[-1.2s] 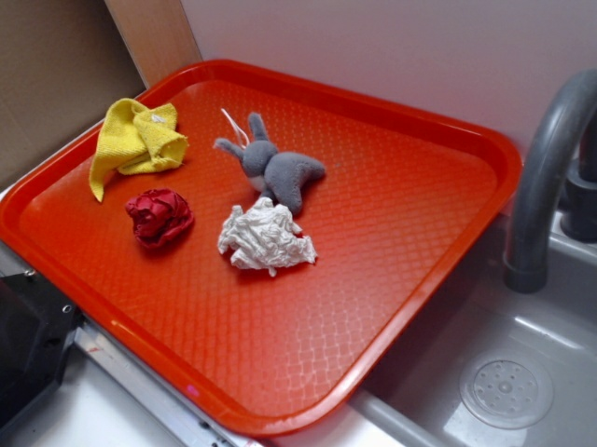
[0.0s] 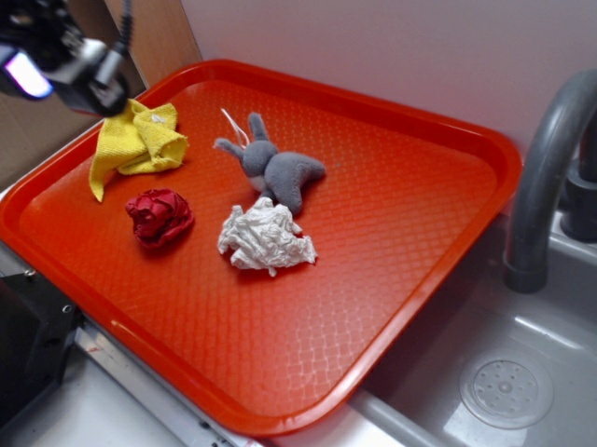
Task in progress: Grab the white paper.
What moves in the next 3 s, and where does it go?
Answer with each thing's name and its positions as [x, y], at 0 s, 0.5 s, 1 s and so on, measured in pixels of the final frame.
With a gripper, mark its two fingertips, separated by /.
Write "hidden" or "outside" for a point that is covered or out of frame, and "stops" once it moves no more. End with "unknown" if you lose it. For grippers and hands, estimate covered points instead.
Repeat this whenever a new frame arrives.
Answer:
crumpled white paper: [266, 237] [266, 237] [266, 237] [267, 242] [267, 243] [254, 232] [223, 191]
robot's right gripper: [98, 103]/[157, 118] [226, 175]/[287, 196] [273, 225]/[330, 253] [281, 248]/[328, 274] [284, 249]/[324, 271] [279, 245]/[318, 268] [244, 181]/[285, 208]

